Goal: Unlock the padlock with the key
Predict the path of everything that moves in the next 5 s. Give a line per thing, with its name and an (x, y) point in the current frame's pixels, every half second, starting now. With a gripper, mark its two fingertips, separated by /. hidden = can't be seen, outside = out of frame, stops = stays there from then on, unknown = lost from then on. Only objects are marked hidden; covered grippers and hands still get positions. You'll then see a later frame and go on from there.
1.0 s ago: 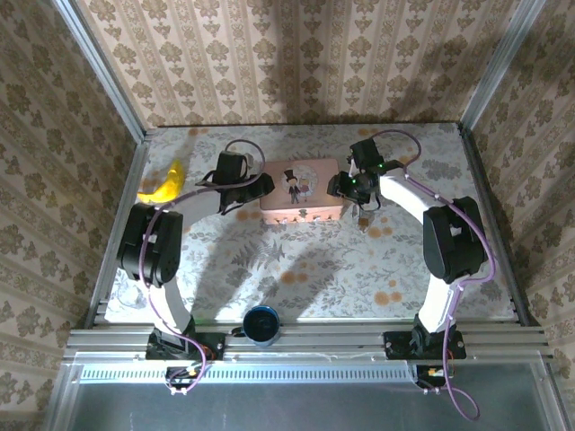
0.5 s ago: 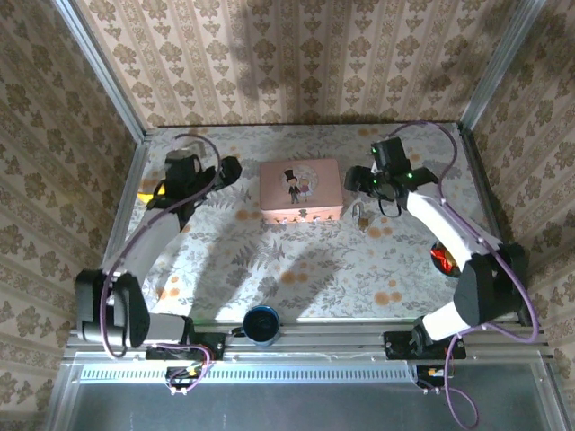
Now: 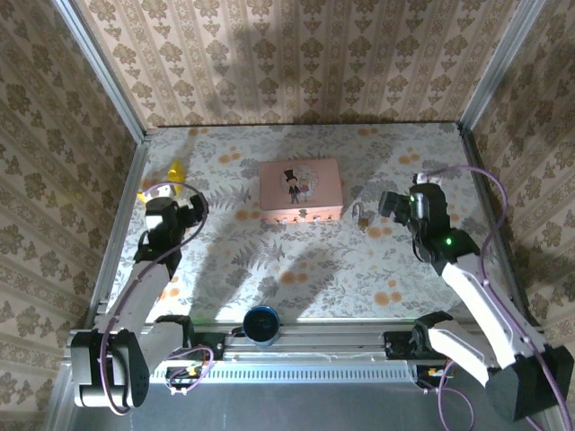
robot's left gripper: (166, 207)/(197, 197) (158, 208)/(190, 200) (160, 202)/(193, 198) (170, 206)/(202, 206) (183, 204)/(213, 208) (175, 200)/(205, 202) stops
robot's right gripper: (390, 196)/(425, 202) (398, 207)/(435, 210) (404, 203)/(440, 208) (408, 204)/(444, 211) (411, 205)/(445, 212) (401, 205)/(433, 209) (395, 201)/(427, 203) (389, 198)/(419, 200) (379, 198)/(408, 196) (383, 199)/(414, 198) (383, 199)/(413, 198)

